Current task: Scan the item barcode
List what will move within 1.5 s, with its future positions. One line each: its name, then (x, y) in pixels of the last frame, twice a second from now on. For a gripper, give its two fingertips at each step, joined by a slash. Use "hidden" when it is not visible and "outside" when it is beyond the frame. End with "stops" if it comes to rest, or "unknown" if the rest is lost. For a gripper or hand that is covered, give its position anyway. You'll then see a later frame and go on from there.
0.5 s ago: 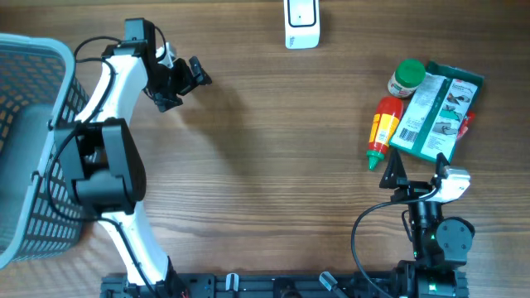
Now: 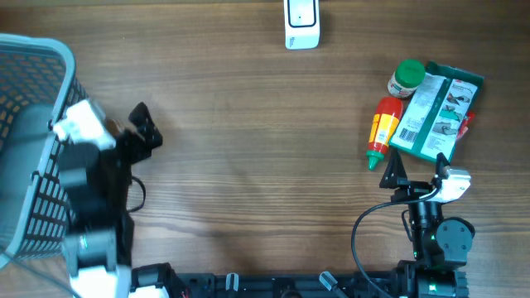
robot's left gripper: (106, 123)/(147, 103) (122, 156)/(168, 153) (125, 160)/(170, 156) (125, 160)/(170, 156)

